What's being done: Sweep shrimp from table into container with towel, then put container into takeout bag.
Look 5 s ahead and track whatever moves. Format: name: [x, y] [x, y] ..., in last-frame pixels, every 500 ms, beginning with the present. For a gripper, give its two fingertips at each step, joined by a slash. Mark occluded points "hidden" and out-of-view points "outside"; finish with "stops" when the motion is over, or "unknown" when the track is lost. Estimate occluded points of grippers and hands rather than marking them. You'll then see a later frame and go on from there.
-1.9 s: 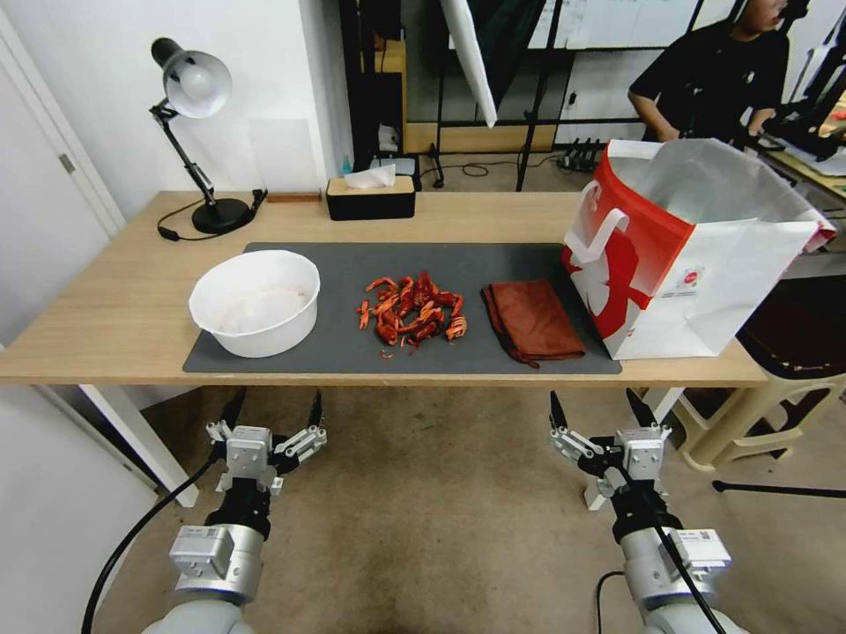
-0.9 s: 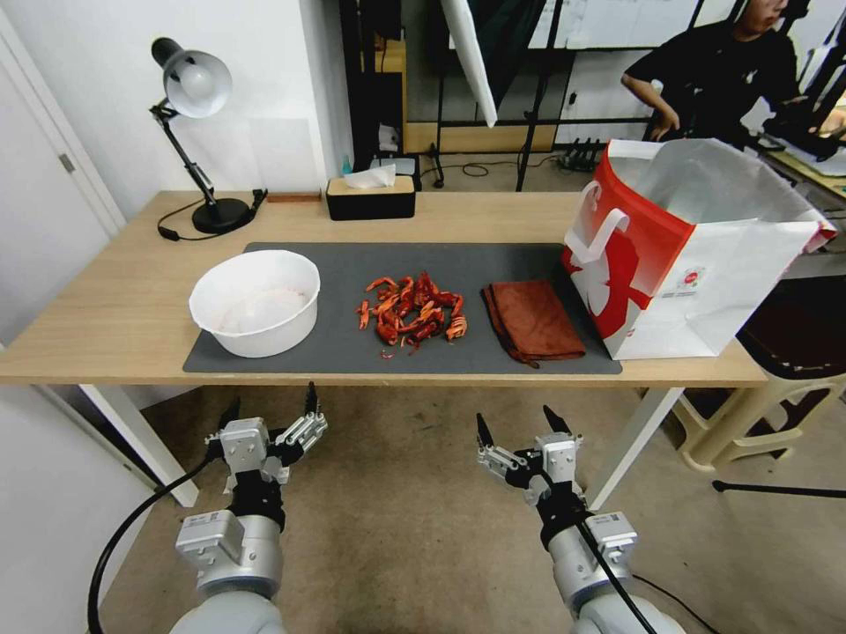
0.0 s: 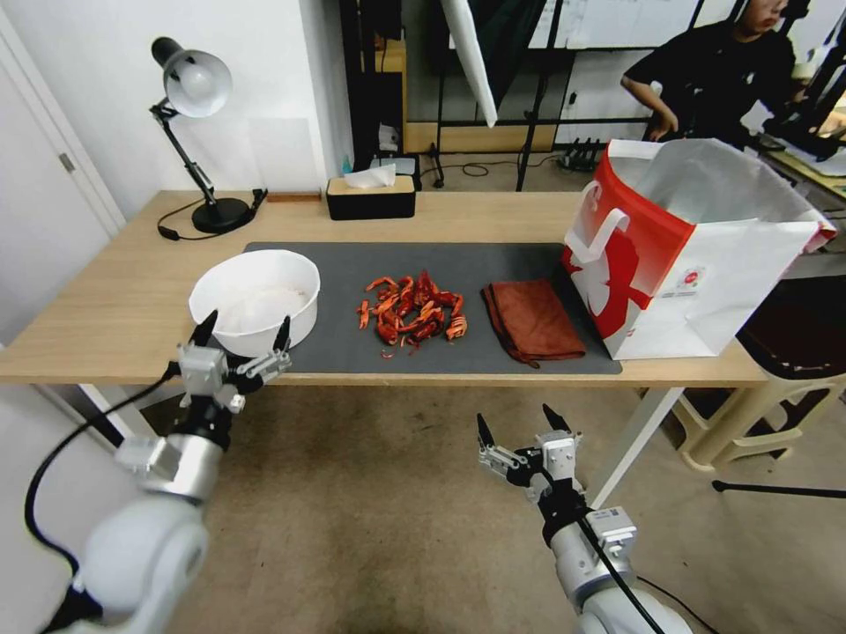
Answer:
white plastic container: [255, 302] [255, 302] [255, 302] [255, 302] [254, 302] [245, 296] [239, 293] [271, 333] [307, 415] [306, 474] [323, 471]
robot's left gripper: [217, 314]/[286, 320] [243, 272]/[291, 308] [233, 290]/[251, 347] [226, 305]/[232, 362] [232, 315]/[229, 358] [232, 338]/[231, 348] [232, 347]/[232, 348] [261, 387]/[261, 387] [276, 480]/[276, 480] [260, 536]/[259, 536] [287, 539]/[287, 539]
robot's right gripper: [544, 407]/[481, 416] [543, 413]/[481, 423] [534, 414]/[474, 426] [531, 418]/[471, 429] [531, 421]/[471, 432] [532, 423]/[473, 435] [532, 425]/[472, 436] [540, 417]/[479, 428] [564, 399]/[500, 408] [574, 388]/[507, 397] [572, 375]/[504, 386]

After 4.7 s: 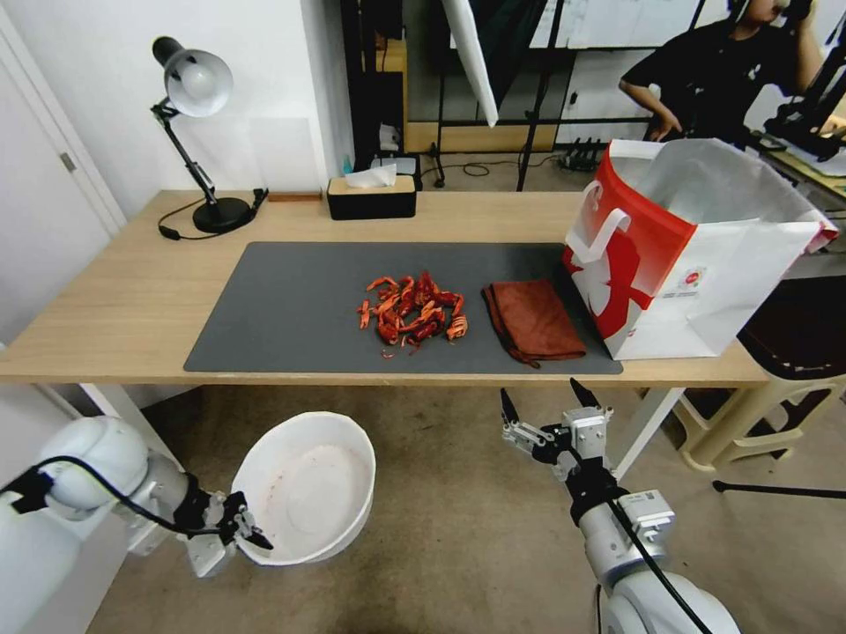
white plastic container: [304, 489] [340, 455] [359, 443] [370, 441] [381, 439] [378, 436] stops
reddish-brown towel: [533, 321] [533, 321] [533, 321] [533, 321] [533, 321] [533, 321] [533, 321] [532, 320] [530, 319] [521, 309] [506, 289]
robot's left gripper: [266, 546]/[266, 546] [307, 506]/[307, 506] [338, 495]/[337, 495] [343, 477]/[343, 477] [339, 470]/[339, 470] stops
robot's right gripper: [571, 381]/[504, 391] [571, 373]/[502, 384] [568, 373]/[501, 383] [569, 368]/[502, 377] [553, 336]/[491, 346] [555, 302]/[497, 312] [573, 310]/[518, 310] [571, 322]/[517, 321] [557, 328]/[518, 328] [542, 331]/[532, 330] [533, 291]/[530, 292]

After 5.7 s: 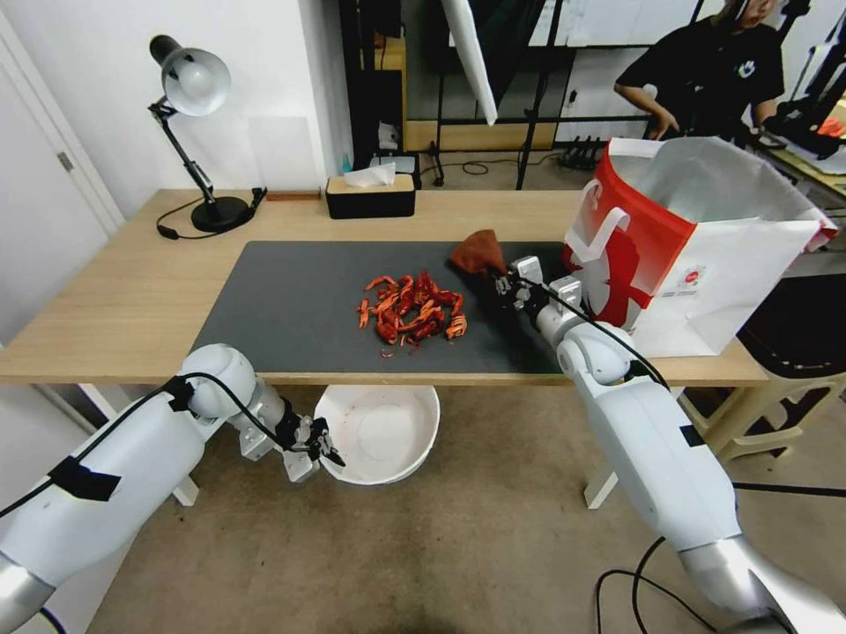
white plastic container: [377, 428] [381, 424] [391, 421] [390, 418] [388, 415] [387, 412] [385, 412] [383, 412] stops
reddish-brown towel: [485, 263] [467, 281] [457, 293] [449, 304] [440, 314] [432, 324] [427, 333] [425, 341] [420, 349] [415, 356] [411, 363]
pile of red shrimp: [412, 312] [412, 312] [410, 313] [404, 321] [398, 328] [391, 336] [385, 344] [379, 359] [376, 364] [375, 369] [374, 374]
robot's left gripper: [340, 463]/[340, 463] [343, 456]/[343, 456] [351, 451]/[351, 452] [352, 446]/[352, 446] [351, 446]/[351, 447] [350, 445]/[350, 445] [349, 444]/[349, 445] [348, 445]/[348, 445] [346, 444]/[345, 444] stops
robot's right gripper: [495, 267]/[493, 267] [476, 298]/[474, 299] [466, 315]/[464, 316] [455, 333]/[453, 334] [449, 345]/[447, 346] [442, 353]/[440, 354] [436, 361]/[434, 363] [436, 370]/[434, 372] [430, 378]/[428, 379] [422, 386]/[420, 388] [420, 394]/[418, 396]

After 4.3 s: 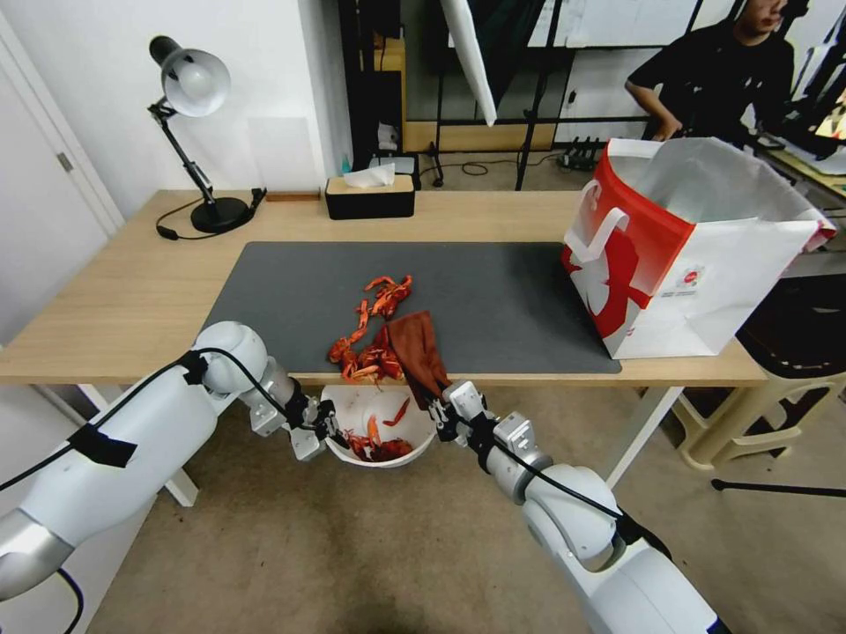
white plastic container: [379, 412] [378, 412] [377, 412] [375, 412] [371, 414] [369, 419] [358, 417] [357, 417] [351, 415] [344, 412] [340, 411]
reddish-brown towel: [416, 354] [413, 359] [408, 369] [403, 376] [392, 350] [426, 273] [437, 251] [424, 263] [403, 277] [384, 290] [372, 303]
pile of red shrimp: [375, 367] [374, 372] [372, 378] [370, 384] [370, 388] [368, 390] [362, 390] [361, 391] [354, 390] [347, 389] [341, 391]
robot's left gripper: [345, 446]/[344, 446] [342, 446]/[342, 446] [339, 446]/[339, 446] [338, 445]/[338, 446] [335, 448]/[335, 448] [333, 455]/[332, 455] [321, 455]/[321, 455] [319, 455]/[319, 455] [316, 450]/[316, 450] [307, 446]/[307, 446] [301, 445]/[300, 445]
robot's right gripper: [425, 383]/[423, 385] [422, 390]/[420, 391] [417, 402]/[415, 403] [416, 411]/[413, 412] [406, 390]/[404, 392] [438, 290]/[436, 291] [450, 244]/[447, 245] [428, 280]/[426, 281] [409, 297]/[408, 298] [396, 312]/[394, 313] [389, 326]/[388, 328]

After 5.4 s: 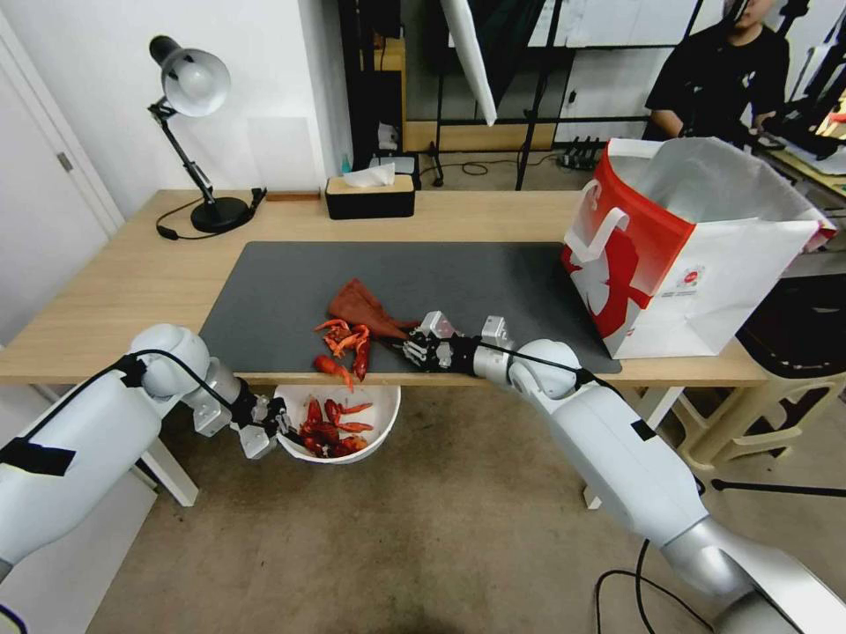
white plastic container: [337, 409] [337, 409] [337, 409] [336, 408] [334, 408] [332, 409] [331, 412] [330, 418] [330, 428] [330, 439] [336, 445]
reddish-brown towel: [364, 313] [357, 324] [353, 340] [346, 358] [336, 390] [389, 271] [459, 295] [501, 310] [502, 313] stops
pile of red shrimp: [337, 394] [337, 402] [336, 411] [336, 423] [336, 427] [336, 428] [336, 430] [336, 436] [335, 448] [335, 461] [341, 470]
robot's left gripper: [299, 443]/[299, 443] [301, 443]/[301, 443] [299, 440]/[299, 441] [299, 440]/[298, 440] [297, 439]/[297, 439] [296, 445]/[295, 445] [296, 450]/[295, 450] [295, 450]/[295, 451] [294, 452]/[294, 452] [290, 467]/[290, 467] [288, 506]/[287, 506]
robot's right gripper: [387, 337]/[386, 339] [379, 349]/[378, 351] [378, 363]/[377, 365] [373, 380]/[372, 382] [366, 407]/[365, 409] [402, 277]/[401, 278] [506, 286]/[503, 286] [524, 306]/[495, 306] [548, 303]/[491, 303] [555, 323]/[493, 332] [554, 375]/[492, 385]

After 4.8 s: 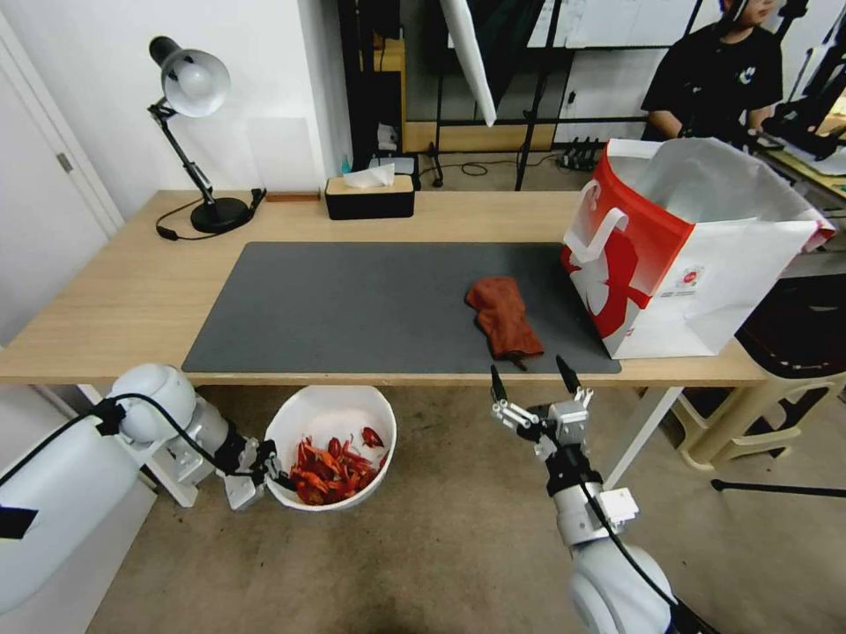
white plastic container: [330, 445] [345, 444] [359, 443] [367, 357] [390, 267] [448, 207] [542, 166] [617, 108] [670, 84] [676, 91] [706, 91]
pile of red shrimp: [334, 469] [350, 471] [366, 472] [372, 386] [390, 296] [439, 239] [530, 201] [604, 149] [651, 128] [653, 136] [678, 138]
robot's left gripper: [291, 487]/[290, 487] [294, 523]/[294, 523] [310, 505]/[309, 505] [325, 420]/[324, 420] [375, 342]/[375, 342] [430, 279]/[430, 279] [510, 248]/[510, 248] [605, 190]/[604, 191] [618, 172]/[618, 172] [629, 179]/[629, 179] [658, 180]/[658, 180]
robot's right gripper: [557, 358]/[495, 367] [554, 385]/[493, 394] [555, 401]/[494, 410] [541, 395]/[481, 405] [533, 400]/[473, 412] [533, 404]/[472, 416] [532, 412]/[471, 424] [535, 419]/[474, 430] [541, 421]/[480, 432] stops

